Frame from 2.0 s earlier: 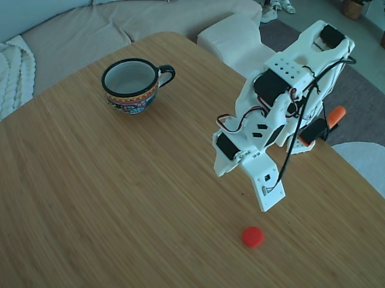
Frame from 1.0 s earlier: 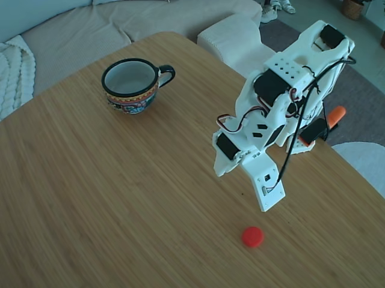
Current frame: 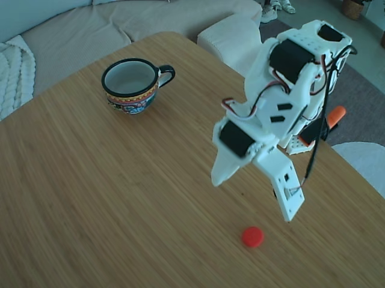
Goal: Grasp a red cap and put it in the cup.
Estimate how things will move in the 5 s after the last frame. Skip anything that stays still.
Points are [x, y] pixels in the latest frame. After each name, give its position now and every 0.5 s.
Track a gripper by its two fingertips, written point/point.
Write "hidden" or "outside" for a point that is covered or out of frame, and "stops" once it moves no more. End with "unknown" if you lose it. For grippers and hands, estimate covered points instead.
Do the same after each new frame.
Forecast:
gripper: [220, 181]/[217, 183] [213, 222]/[192, 242] [241, 245]/outside [247, 232]/[219, 274] [260, 209]/[236, 250] [266, 203]/[245, 242] [263, 206]/[243, 244] [270, 207]/[252, 245] [272, 207]/[254, 246] [267, 208]/[247, 245] [266, 209]/[246, 246]

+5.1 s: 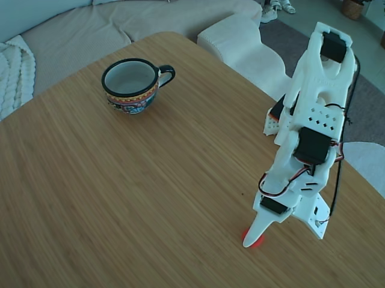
gripper: [266, 209]/[246, 246] [265, 212]/[245, 249] [261, 212]/[238, 248] [258, 214]/[234, 250] [267, 213]/[247, 251] [265, 213]/[245, 251] [264, 216]/[244, 254] [263, 216]/[242, 254] [262, 216]/[240, 254] [265, 215]/[244, 253] [263, 217]/[250, 240]

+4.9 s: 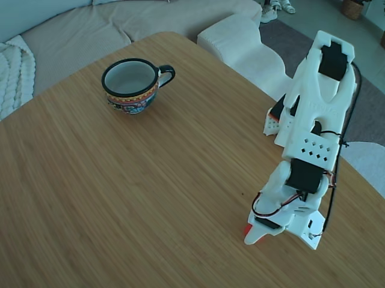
red cap: [254, 233] [255, 231] [256, 231] [256, 229] [253, 225] [241, 211] [213, 168] [182, 82] [176, 44] [159, 36] [136, 49]
gripper: [263, 216]/[249, 242] [263, 217]/[251, 239] [262, 221]/[250, 241] [260, 223]/[253, 235] [259, 223]/[252, 234] [246, 209]/[237, 220] [216, 172]/[204, 179] [182, 84]/[168, 82] [178, 42]/[165, 35] [161, 37]/[148, 30] [134, 53]/[120, 47]

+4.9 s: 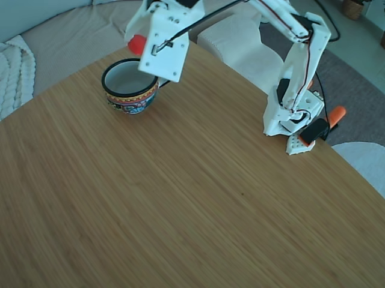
red cap: [139, 45] [126, 63] hidden hidden hidden hidden hidden [134, 97] hidden [135, 98] [135, 98]
gripper: [140, 48]/[127, 42] [129, 67]/[115, 63] [144, 49]/[132, 44] [143, 56]/[130, 51] [136, 71]/[123, 68] [135, 72]/[122, 69] [138, 66]/[126, 62] [138, 65]/[110, 55] [139, 64]/[103, 52] [142, 71]/[100, 61] [156, 67]/[107, 53]

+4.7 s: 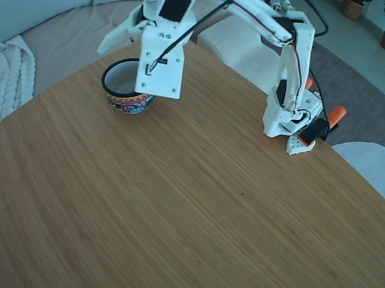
gripper: [144, 66]/[99, 54] [168, 72]/[118, 57] [216, 90]/[176, 80] [243, 107]/[211, 107] [241, 116]/[212, 118] [224, 136]/[194, 136] [215, 156]/[184, 157] [221, 167]/[193, 174] [219, 173]/[214, 173] [224, 167]/[221, 167] [224, 167]/[222, 166]

